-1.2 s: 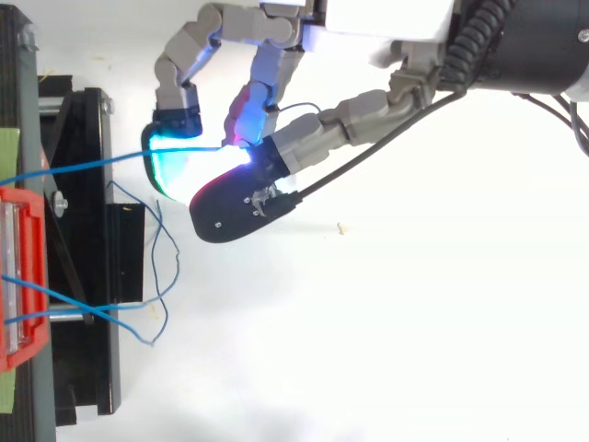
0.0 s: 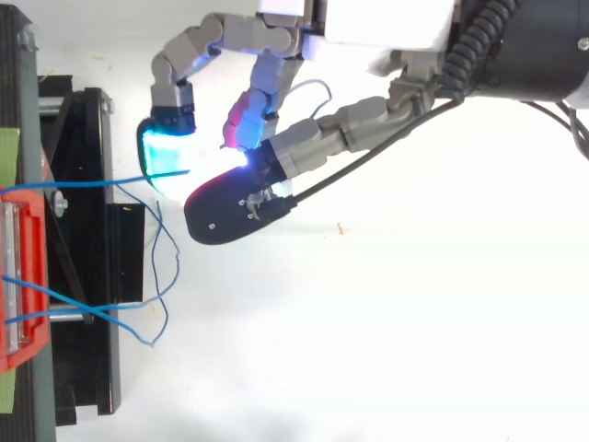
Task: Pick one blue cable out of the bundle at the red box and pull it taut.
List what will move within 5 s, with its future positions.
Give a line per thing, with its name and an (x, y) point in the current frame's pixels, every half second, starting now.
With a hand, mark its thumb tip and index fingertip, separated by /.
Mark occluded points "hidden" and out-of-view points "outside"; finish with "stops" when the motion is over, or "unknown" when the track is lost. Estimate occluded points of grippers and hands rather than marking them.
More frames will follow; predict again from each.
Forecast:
blue cable: (179, 173) (183, 181) (183, 186) (183, 188) (185, 189) (188, 190) (191, 191) (191, 192) (204, 194) (220, 196) (233, 200)
robot hand: (195, 215)/(169, 184) (203, 226)/(181, 197) (193, 214)/(181, 201) (189, 213)/(179, 201) (198, 227)/(180, 202) (204, 234)/(182, 203) (209, 237)/(185, 205) (205, 235)/(187, 208) (210, 237)/(193, 210) (216, 241)/(200, 212) (223, 243)/(209, 215)

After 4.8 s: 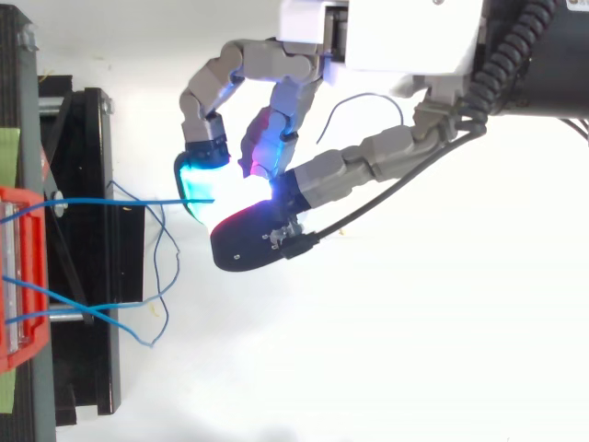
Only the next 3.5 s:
blue cable: (230, 198) (236, 202) (239, 208) (241, 216) (243, 223) stops
robot hand: (220, 243)/(204, 214) (228, 243)/(216, 217) (236, 247)/(223, 222) (244, 251)/(229, 229) (252, 256)/(236, 235) stops

